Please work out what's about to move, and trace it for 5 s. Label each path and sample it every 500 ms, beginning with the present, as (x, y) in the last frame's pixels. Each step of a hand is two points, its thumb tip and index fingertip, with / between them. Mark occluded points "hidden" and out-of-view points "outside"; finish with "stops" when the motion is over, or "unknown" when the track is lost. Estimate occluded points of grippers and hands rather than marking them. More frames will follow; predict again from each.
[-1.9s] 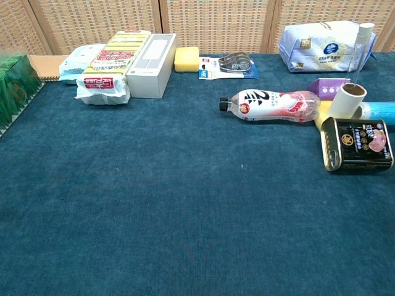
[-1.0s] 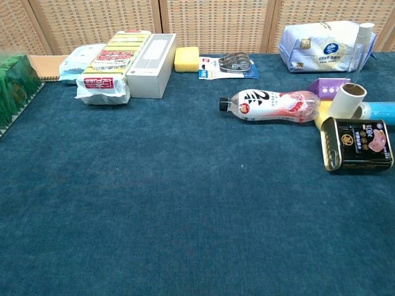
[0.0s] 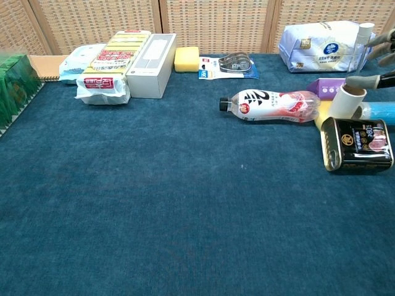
clear test tube with white cap: (354, 70) (354, 71) (354, 72) (357, 74) (360, 76) (355, 73) (353, 70) (355, 58) (354, 43) (345, 31) (346, 19)
five-fingered robot hand: (346, 81)/(365, 45) (335, 89)/(345, 47) (340, 86)/(344, 54) (342, 83)/(345, 60) (343, 78)/(347, 66) (336, 73)/(344, 65) (331, 65)/(341, 60) (334, 53)/(344, 47) (333, 36)/(344, 33) (327, 12)/(338, 9) (332, 1)/(342, 0)

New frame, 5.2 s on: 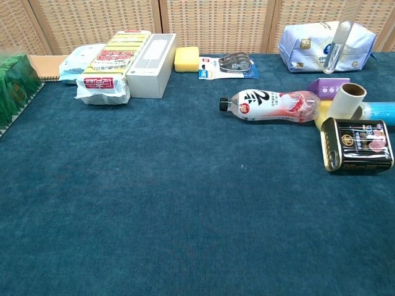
clear test tube with white cap: (349, 15) (352, 30) (380, 33) (391, 40) (394, 43) (394, 39) (384, 46) (369, 39) (357, 17) (366, 21) (369, 33)
five-fingered robot hand: (336, 0)/(347, 0) (346, 0)/(357, 0) (375, 0)/(386, 0) (381, 0)/(393, 0) (380, 4)/(394, 0) (375, 3)/(393, 0) (356, 10)/(376, 6) (344, 11)/(364, 6) (342, 2)/(358, 1) (350, 0)/(365, 0) (349, 6)/(366, 5)

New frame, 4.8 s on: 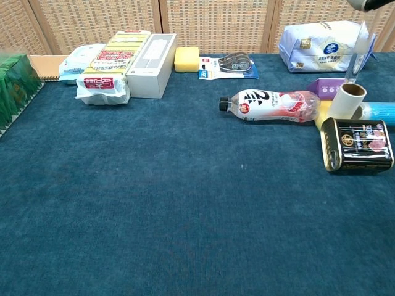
clear test tube with white cap: (368, 28) (370, 38) (370, 43) (367, 48) (365, 52) (362, 59) (360, 67) (357, 70) stops
five-fingered robot hand: (348, 0)/(364, 0) (350, 13)/(367, 10) (348, 20)/(366, 17) (345, 27)/(361, 26) (343, 36)/(359, 35) (340, 46)/(357, 47) (335, 57)/(352, 57) (336, 63)/(348, 63) (335, 68)/(344, 63) (339, 67)/(340, 43) (355, 51)/(355, 21)

